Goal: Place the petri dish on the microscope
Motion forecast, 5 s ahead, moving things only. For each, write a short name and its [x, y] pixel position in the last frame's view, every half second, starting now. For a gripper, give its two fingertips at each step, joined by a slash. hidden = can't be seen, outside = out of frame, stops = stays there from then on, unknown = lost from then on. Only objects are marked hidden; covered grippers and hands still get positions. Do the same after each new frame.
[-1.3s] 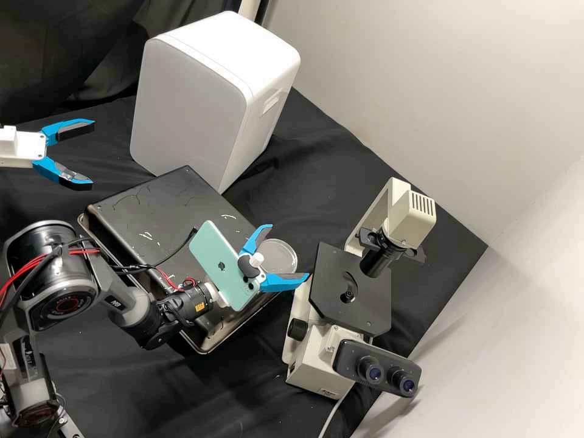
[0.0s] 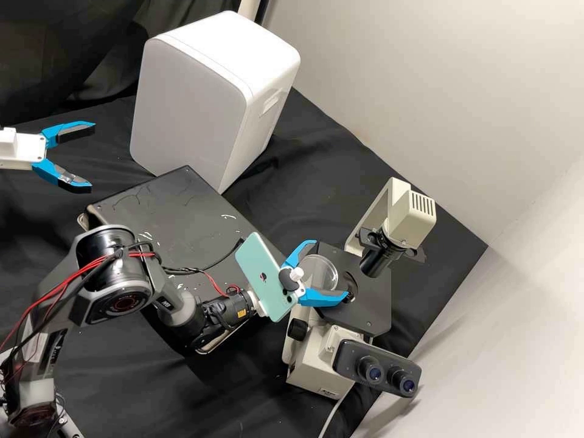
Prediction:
clear petri dish: [318, 274] [325, 272] [333, 271] stops
right gripper: [317, 242]/[349, 294] [324, 240]/[356, 291] [332, 239]/[364, 288] [332, 239]/[366, 289] [331, 237]/[368, 292] [327, 236]/[368, 296] [314, 236]/[357, 296] [304, 237]/[346, 298] [293, 236]/[335, 298] [283, 229]/[326, 291] [275, 220]/[318, 278]

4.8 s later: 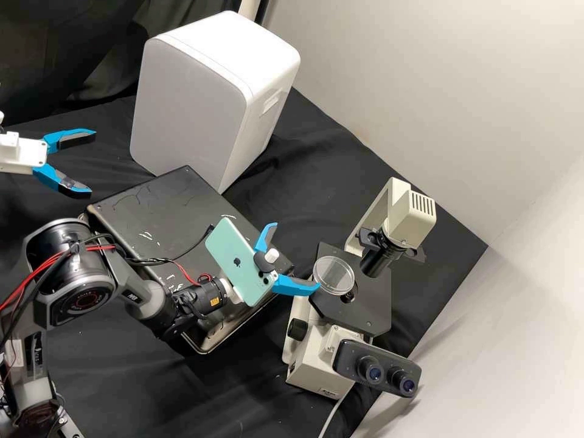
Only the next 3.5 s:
right gripper: [277, 224]/[321, 286] [272, 214]/[312, 264] [282, 220]/[313, 260] [295, 231]/[317, 261] [304, 239]/[319, 261] [308, 245]/[318, 260] [311, 250]/[316, 259] [313, 254]/[316, 258]

